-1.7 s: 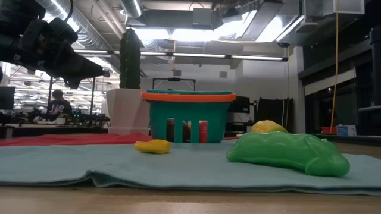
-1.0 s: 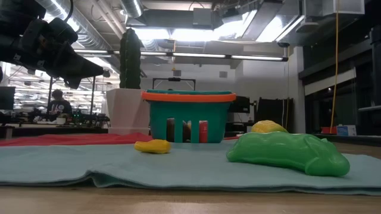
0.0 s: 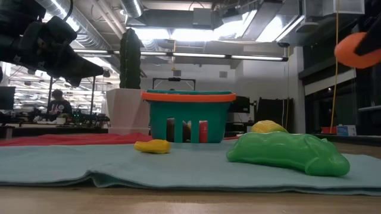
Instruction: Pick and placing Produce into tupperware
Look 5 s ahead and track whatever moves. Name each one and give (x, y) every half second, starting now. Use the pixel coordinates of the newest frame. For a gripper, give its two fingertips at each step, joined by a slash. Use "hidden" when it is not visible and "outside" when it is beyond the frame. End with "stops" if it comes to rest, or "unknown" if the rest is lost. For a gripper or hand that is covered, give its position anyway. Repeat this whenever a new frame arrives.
orange toy fruit: (360, 51) (342, 39) (325, 36) (309, 45) (294, 50) (271, 48) (242, 46) (211, 48) (197, 57) (194, 67) (193, 74)
robot's right gripper: (361, 59)/(346, 70) (337, 46)/(321, 62) (323, 31)/(309, 47) (299, 44)/(293, 57) (288, 47)/(283, 59) (262, 48)/(260, 57) (236, 45)/(234, 54) (200, 50)/(199, 58) (186, 58)/(185, 65) (190, 75)/(187, 80) (191, 78)/(188, 83)

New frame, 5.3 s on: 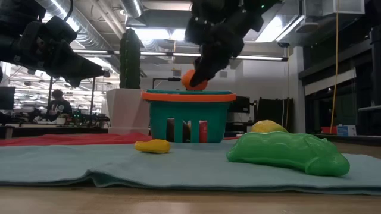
orange toy fruit: (195, 81) hidden hidden hidden hidden (190, 117) stops
robot's right gripper: (192, 86)/(189, 91) (192, 108)/(190, 110) (194, 112)/(191, 114) (196, 116)/(193, 117) (196, 117)/(194, 119) (200, 102)/(196, 106) (237, 64)/(231, 75) (283, 75)/(277, 87) (298, 63)/(290, 78) (300, 95)/(298, 107) (276, 109)/(289, 118)

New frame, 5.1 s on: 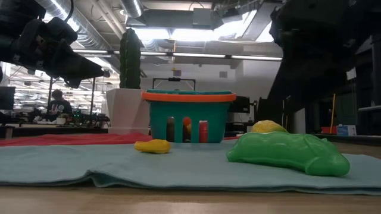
yellow toy pineapple: (269, 133) (269, 133) (269, 133) (268, 133) (267, 133) (266, 133) (270, 133) (271, 131) (275, 104) (279, 78) (283, 52)
robot's right gripper: (272, 109)/(286, 118) (271, 108)/(285, 120) (263, 127)/(280, 133) (255, 134)/(275, 140) (259, 139)/(279, 145) (258, 154)/(278, 157) (264, 156)/(280, 158) (269, 156)/(281, 158) (273, 135)/(285, 139) (272, 119)/(281, 122) (275, 60)/(281, 67)

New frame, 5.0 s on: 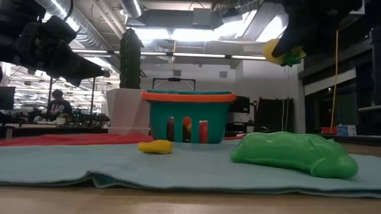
yellow toy pineapple: (283, 52) (276, 35) (279, 36) (275, 39) (272, 43) (247, 46) (216, 49) (186, 52) (193, 51) (195, 55) (188, 70)
robot's right gripper: (275, 60)/(281, 67) (266, 39)/(266, 48) (270, 39)/(268, 48) (265, 41)/(265, 50) (261, 44)/(262, 52) (243, 42)/(246, 49) (198, 39)/(202, 46) (177, 56)/(182, 61) (194, 58)/(196, 63) (190, 59)/(192, 64) (186, 73)/(187, 77)

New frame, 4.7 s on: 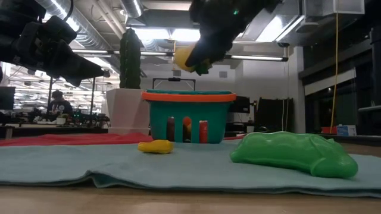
yellow toy pineapple: (192, 60) (186, 76) (180, 87) hidden hidden hidden hidden hidden hidden hidden hidden
robot's right gripper: (188, 68)/(190, 72) (182, 80)/(184, 84) (175, 93)/(177, 96) (176, 107)/(178, 110) (176, 118)/(179, 120) (186, 109)/(189, 113) (217, 83)/(218, 92) (248, 69)/(244, 80) (265, 91)/(259, 99) (269, 91)/(264, 100) (299, 78)/(296, 90)

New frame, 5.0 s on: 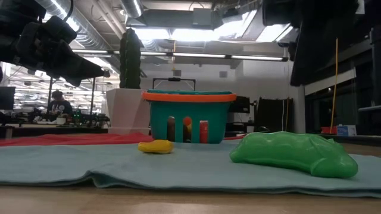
green toy pea pod: (295, 154) (295, 154) (295, 154) (295, 154) (295, 154) (295, 153) (295, 152) (295, 151) (296, 150) (302, 131) (277, 65)
robot's right gripper: (299, 78)/(296, 90) (307, 68)/(302, 78) (328, 66)/(322, 80) (275, 83)/(277, 93) (267, 104)/(271, 111) (265, 118)/(274, 128) (271, 149)/(278, 151) (270, 167)/(277, 164) (275, 167)/(278, 165) (285, 152)/(286, 150) (274, 80)/(272, 83)

